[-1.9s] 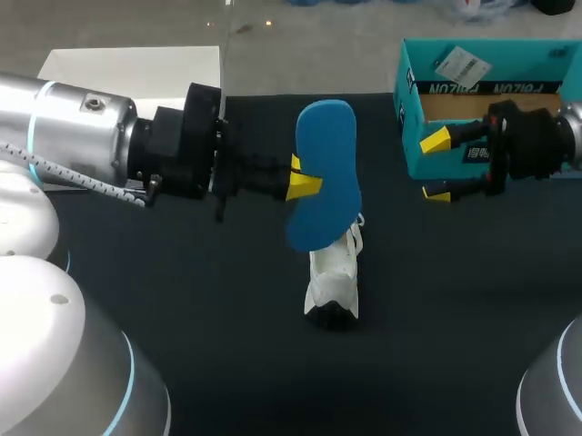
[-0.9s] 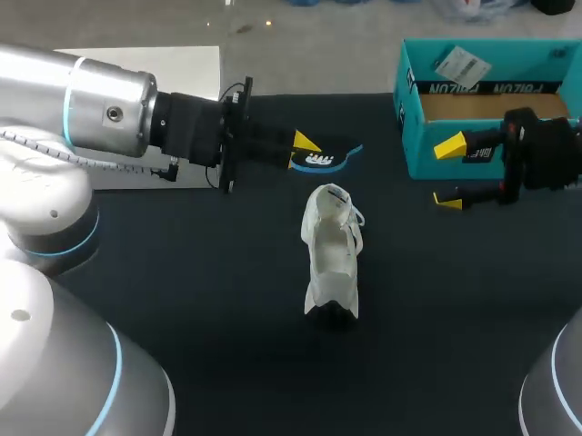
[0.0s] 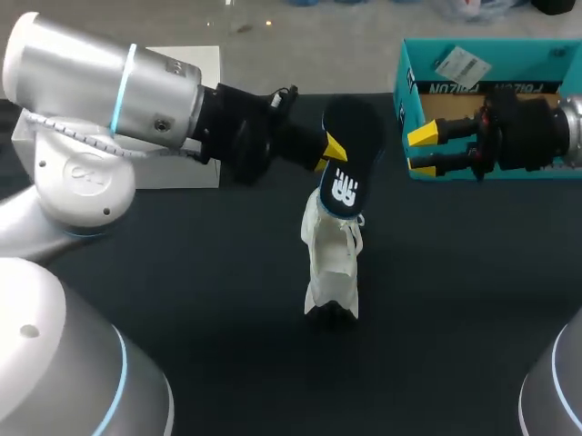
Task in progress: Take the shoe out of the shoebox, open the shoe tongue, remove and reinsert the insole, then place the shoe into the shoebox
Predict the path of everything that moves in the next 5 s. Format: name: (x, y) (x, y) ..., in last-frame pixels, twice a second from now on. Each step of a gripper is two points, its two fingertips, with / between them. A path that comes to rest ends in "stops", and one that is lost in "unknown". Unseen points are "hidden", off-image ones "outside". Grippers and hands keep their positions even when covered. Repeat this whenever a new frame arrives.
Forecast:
black and blue insole: (350, 154) (374, 147) (387, 154) (387, 164) (382, 180) (371, 186) (362, 175) (363, 167) (367, 167) (377, 166) (387, 164)
robot's left gripper: (345, 157)/(343, 159) (370, 152)/(369, 154) (383, 160)/(382, 162) (381, 158)/(366, 186) (362, 109)/(326, 156) (371, 99)/(321, 135) (377, 109)/(318, 127) (390, 111)/(329, 117) (397, 107)/(336, 113) (388, 87)/(328, 104) (360, 77)/(309, 111)
robot's right gripper: (408, 143)/(408, 162) (395, 132)/(395, 153) (390, 139)/(390, 144) (391, 150)/(391, 153) (386, 165)/(386, 167) (374, 170)/(375, 173) (365, 158)/(366, 160) (367, 151)/(368, 154) (371, 152)/(372, 154) (382, 150)/(382, 152) (390, 150)/(390, 152)

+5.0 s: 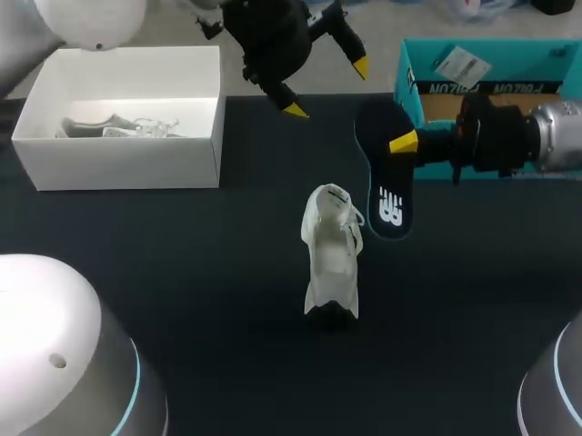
black and blue insole: (387, 164) (385, 154) (380, 152) (375, 152) (369, 154) (362, 157) (352, 149) (349, 149) (348, 151) (348, 151) (345, 188)
robot's left gripper: (360, 77)/(309, 111) (353, 93)/(315, 131) (361, 117)/(348, 139) (366, 130)/(360, 143) (368, 137)/(367, 140) (356, 138)/(355, 141) (341, 139)/(340, 143) (339, 136)/(339, 139) (339, 136)/(339, 139) (339, 136)/(339, 139) (344, 177)/(343, 181)
robot's right gripper: (390, 150)/(390, 152) (389, 140)/(389, 143) (382, 137)/(382, 140) (379, 137)/(378, 140) (377, 138)/(377, 141) (397, 144)/(398, 175) (447, 161)/(453, 195) (450, 166)/(460, 199) (498, 162)/(512, 193) (506, 157)/(522, 191) (506, 158)/(522, 191)

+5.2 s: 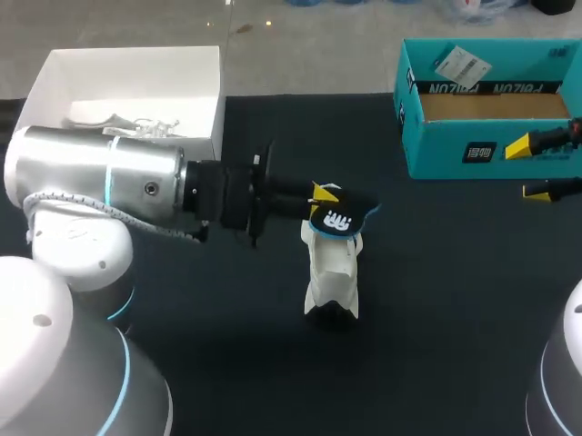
black and blue insole: (343, 213) (319, 234) (311, 261) (319, 256) (315, 262) (309, 263) (304, 263) (304, 259) (317, 253) (328, 251) (335, 251)
robot's left gripper: (334, 204)/(334, 208) (313, 223)/(312, 227) (308, 250)/(307, 254) (315, 244)/(314, 247) (311, 257)/(311, 261) (311, 254)/(310, 257) (306, 253)/(305, 256) (302, 258)/(301, 261) (310, 247)/(309, 251) (338, 247)/(337, 251) (341, 252)/(341, 256)

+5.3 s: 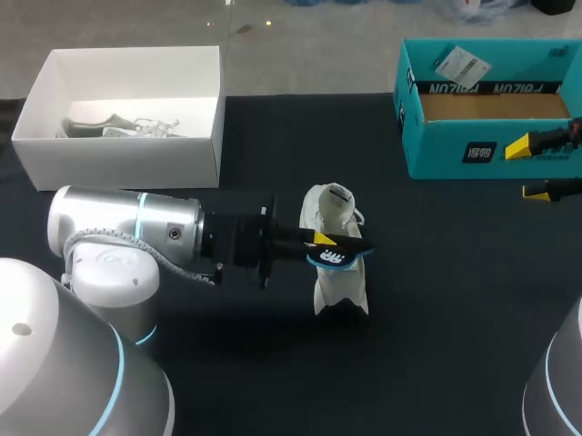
robot's left gripper: (334, 246)/(334, 250) (330, 254)/(329, 258) (321, 257)/(320, 260) (326, 247)/(325, 250) (326, 257)/(326, 260) (322, 249)/(323, 252) (323, 247)/(323, 250) (320, 251)/(320, 254) (325, 244)/(325, 254) (325, 250)/(324, 259) (325, 256)/(325, 257)

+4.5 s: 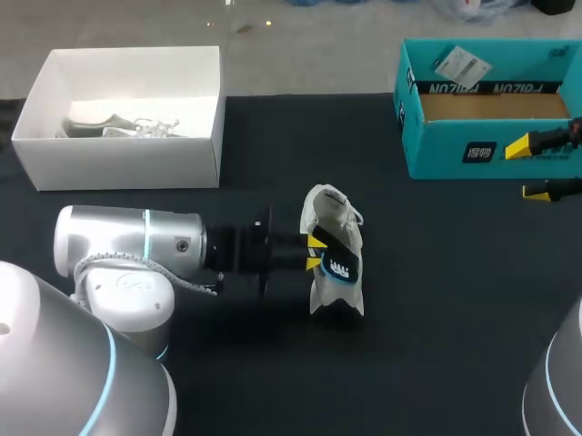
robot's left gripper: (325, 250)/(324, 259) (325, 256)/(325, 257) (329, 250)/(328, 255) (329, 256)/(328, 264) (329, 256)/(328, 257) (333, 249)/(331, 262) (336, 260)/(335, 262) (329, 255)/(329, 257) (337, 250)/(334, 267) (336, 261)/(335, 264) (342, 248)/(339, 263)

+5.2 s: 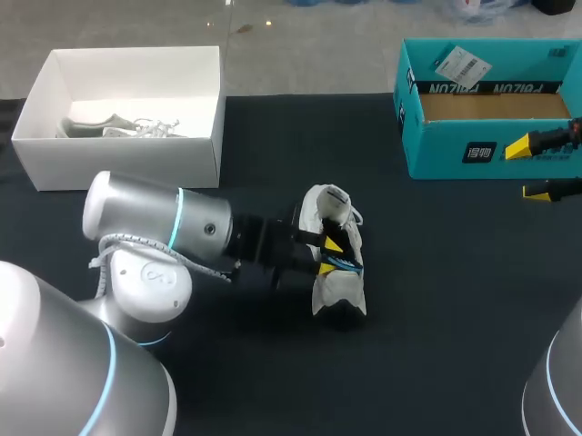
robot's left gripper: (340, 253)/(337, 266) (340, 260)/(339, 263) (341, 255)/(340, 262) (334, 262)/(332, 268) (340, 266)/(340, 267) (337, 240)/(329, 269) (327, 238)/(316, 260) (312, 244)/(311, 244) (329, 253)/(329, 253) (333, 257)/(332, 258) (337, 277)/(336, 277)

